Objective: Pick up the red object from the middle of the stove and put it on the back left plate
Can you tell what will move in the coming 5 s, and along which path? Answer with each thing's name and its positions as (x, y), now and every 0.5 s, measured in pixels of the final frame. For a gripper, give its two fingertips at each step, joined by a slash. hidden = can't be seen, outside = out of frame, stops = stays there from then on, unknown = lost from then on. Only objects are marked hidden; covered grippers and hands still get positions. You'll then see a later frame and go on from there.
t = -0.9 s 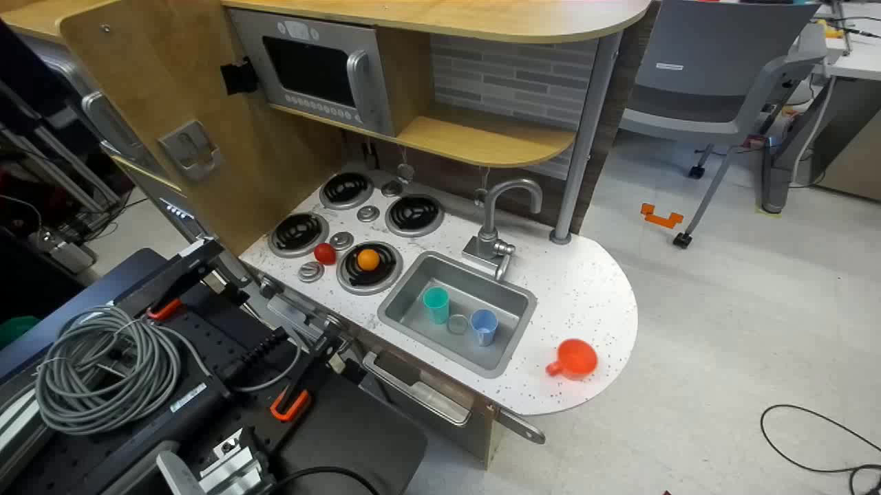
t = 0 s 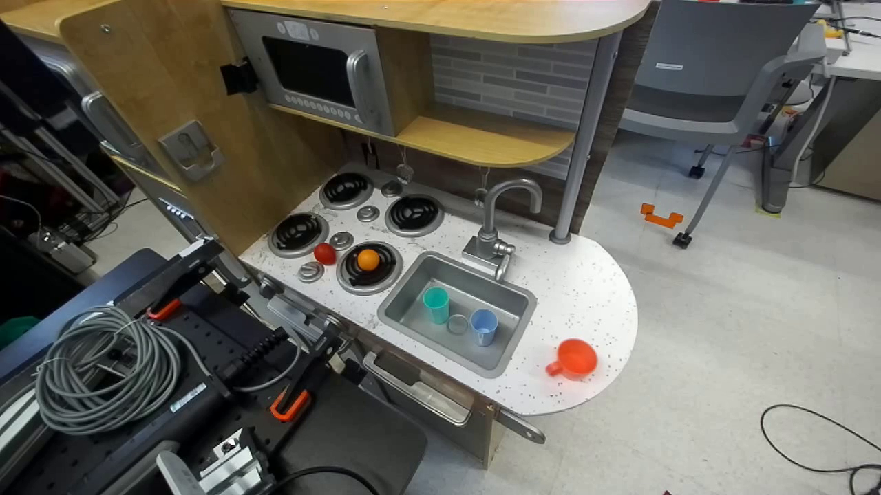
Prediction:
gripper: (89, 147)/(37, 131) (137, 100)/(88, 84) (233, 111)/(189, 98) (303, 168)/(263, 160) (319, 213)/(282, 206) (340, 243)/(306, 236) (348, 248)/(314, 243) (345, 247)/(311, 243) (345, 254)/(311, 252) (340, 258)/(316, 258) (336, 256)/(317, 256)

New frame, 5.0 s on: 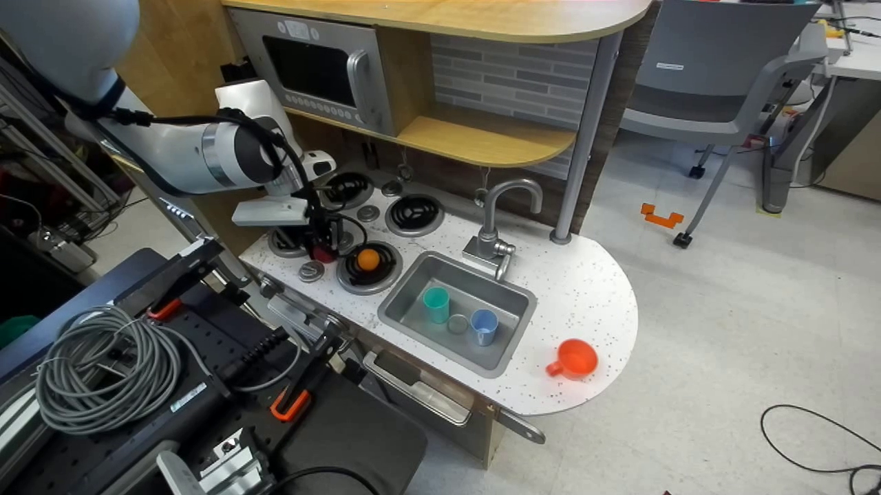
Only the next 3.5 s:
red toy fruit: (324, 252) (315, 245) (306, 238) (294, 235) (295, 224) stops
gripper: (336, 256)/(317, 256) (323, 256)/(303, 258) (319, 243)/(299, 249) (311, 236)/(291, 243) (309, 219)/(289, 225) (309, 228)/(289, 235) (311, 226)/(286, 234) (322, 224)/(282, 235)

